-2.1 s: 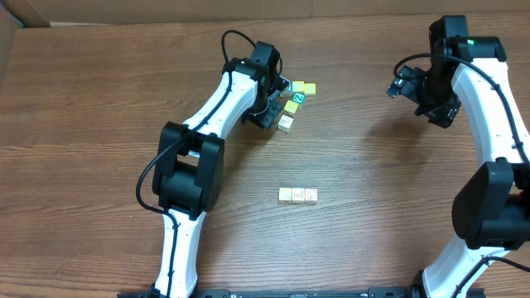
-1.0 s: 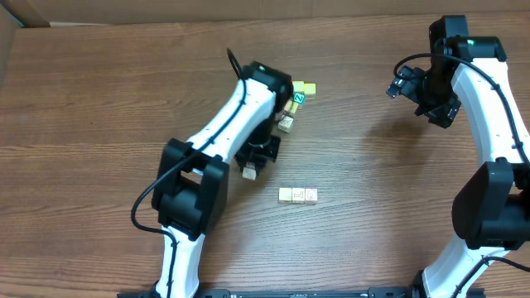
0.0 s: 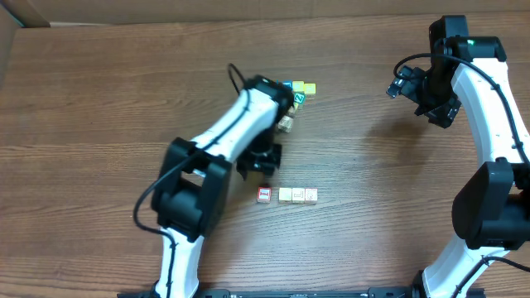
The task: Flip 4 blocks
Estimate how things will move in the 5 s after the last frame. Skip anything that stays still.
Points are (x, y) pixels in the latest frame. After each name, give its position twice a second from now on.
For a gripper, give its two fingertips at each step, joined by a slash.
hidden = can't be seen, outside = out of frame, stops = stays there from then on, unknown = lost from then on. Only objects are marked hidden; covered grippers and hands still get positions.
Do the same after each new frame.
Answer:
robot's left gripper: (248, 179)/(261, 181) (230, 157)/(230, 157) (240, 190)/(240, 190) (254, 194)/(254, 194) (260, 193)/(260, 193) (262, 192)/(262, 192) (263, 191)/(263, 191) (260, 195)/(261, 195) (258, 195)/(258, 195) (234, 178)/(234, 178) (243, 187)/(243, 187)
robot's right gripper: (393, 98)/(429, 120) (393, 99)/(429, 120) (393, 99)/(429, 120) (393, 99)/(429, 120) (393, 98)/(429, 120) (393, 98)/(429, 120) (393, 99)/(429, 120) (384, 98)/(406, 112) (366, 159)/(366, 159) (354, 189)/(354, 189) (331, 194)/(331, 194)

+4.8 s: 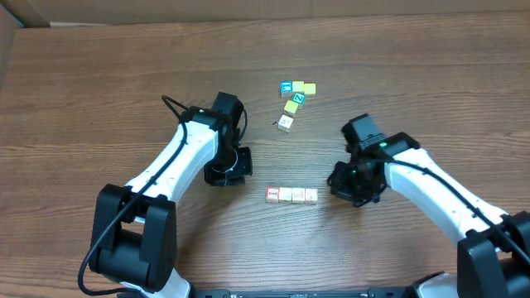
red letter I block: (272, 195) (272, 195) (272, 195) (272, 195) (270, 195) (265, 195) (262, 196) stops
pale yellow block: (285, 195) (285, 195) (285, 195) (285, 195) (283, 195) (279, 195) (275, 195) stops
white picture block: (298, 195) (298, 195) (298, 195) (298, 195) (295, 195) (292, 196) (288, 196) stops
white block with red markings: (311, 195) (311, 195) (311, 195) (311, 195) (309, 196) (304, 197) (300, 196) stops
robot's left gripper: (241, 183)/(241, 183) (245, 188)/(246, 188) (256, 188)/(256, 188) (260, 191)/(260, 191) (259, 192)/(259, 192) (255, 194)/(255, 194) (252, 194)/(252, 194) (250, 195)/(250, 195) (231, 177)/(231, 177) (239, 197)/(239, 197) (246, 196)/(246, 196)
robot's right gripper: (338, 195)/(338, 195) (331, 194)/(331, 194) (328, 192)/(328, 192) (327, 196)/(327, 196) (321, 196)/(321, 196) (312, 199)/(312, 199) (309, 194)/(309, 194) (308, 192)/(308, 192) (317, 186)/(317, 186) (315, 189)/(315, 189) (313, 192)/(313, 192)

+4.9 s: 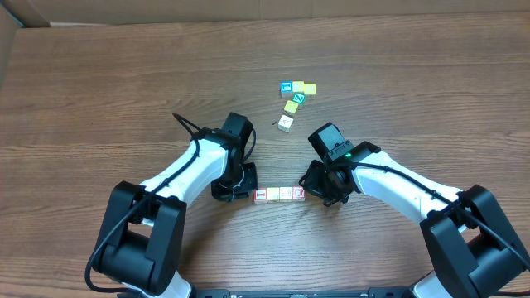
red letter I block: (260, 195) (260, 194) (261, 192) (261, 190) (260, 190) (259, 186) (260, 179) (262, 174) (264, 173) stops
pale yellow block: (272, 195) (273, 193) (273, 192) (273, 190) (273, 189) (270, 188) (270, 185) (271, 183) (268, 185) (267, 185) (265, 189)
white picture block: (286, 194) (286, 193) (286, 193) (286, 192) (285, 190) (282, 192) (281, 191) (279, 191) (272, 196) (269, 197) (266, 202)
white block with red markings: (298, 194) (298, 193) (298, 193) (298, 193) (297, 191) (294, 196) (291, 199) (287, 201) (277, 207) (272, 209) (266, 215)
robot's left gripper: (245, 196)/(245, 196) (249, 198)/(249, 198) (250, 196)/(250, 196) (252, 190)/(252, 190) (251, 190)/(251, 190) (250, 183)/(250, 183) (253, 171)/(253, 171) (255, 167)/(255, 167) (259, 166)/(259, 166) (260, 165)/(260, 165) (262, 168)/(262, 168)
robot's right gripper: (314, 191)/(314, 191) (308, 195)/(308, 195) (307, 195)/(307, 195) (307, 195)/(307, 195) (306, 192)/(306, 192) (302, 199)/(302, 199) (297, 206)/(297, 206) (295, 208)/(295, 208) (283, 219)/(283, 219) (279, 221)/(279, 221) (277, 219)/(277, 220)

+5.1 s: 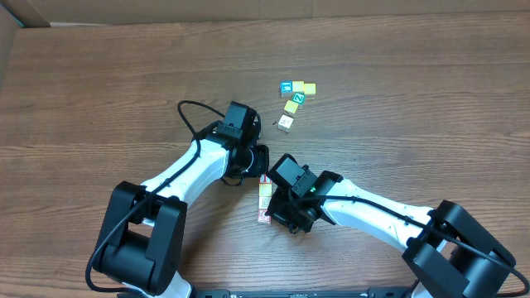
robot's left gripper: (263, 169)/(263, 169) (254, 156)/(254, 156) (217, 159)/(218, 159) (219, 163)/(219, 163) (219, 163)/(220, 162) (219, 162)/(220, 162) (219, 162)/(220, 162) (219, 162)/(220, 162) (219, 162)/(220, 162) (219, 162)/(220, 162) (228, 184)/(228, 184)
robot's right gripper: (276, 218)/(279, 220) (283, 195)/(291, 198) (292, 186)/(292, 186) (283, 193)/(283, 193) (279, 196)/(279, 196) (276, 198)/(276, 198) (275, 198)/(275, 198) (274, 198)/(274, 198) (274, 198)/(274, 198) (274, 198)/(275, 198) (294, 188)/(295, 188)

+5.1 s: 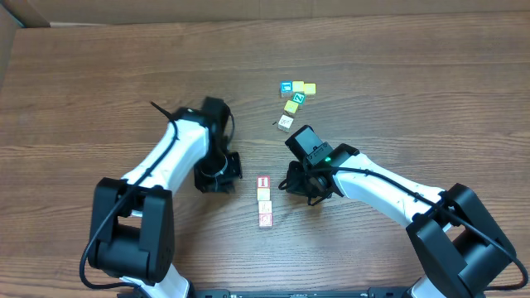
robot's left gripper: (232, 192)/(232, 192) (244, 200)/(245, 200) (250, 198)/(251, 198) (253, 201)/(253, 201) (237, 185)/(239, 184) (245, 181)/(245, 181) (249, 185)/(249, 185) stops
robot's right gripper: (296, 188)/(297, 188) (293, 191)/(294, 191) (293, 191)/(294, 191) (293, 191)/(294, 191) (284, 184)/(297, 186) stops

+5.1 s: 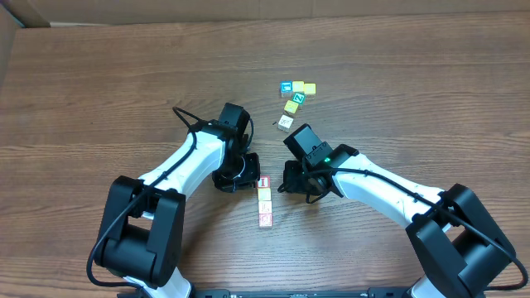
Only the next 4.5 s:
robot's left gripper: (252, 186)/(252, 186) (253, 187)/(253, 187) (252, 185)/(252, 185) (253, 185)/(253, 185) (254, 185)/(254, 185) (248, 179)/(248, 179) (194, 154)/(226, 141) (168, 149)/(200, 130) (167, 144)/(200, 124) (167, 144)/(200, 124)
robot's right gripper: (286, 183)/(299, 184) (286, 183)/(299, 184) (286, 183)/(299, 184) (286, 183)/(299, 184) (286, 183)/(299, 184) (283, 179)/(293, 180) (296, 139)/(323, 143) (357, 101)/(394, 117) (361, 101)/(397, 116) (388, 71)/(429, 90)

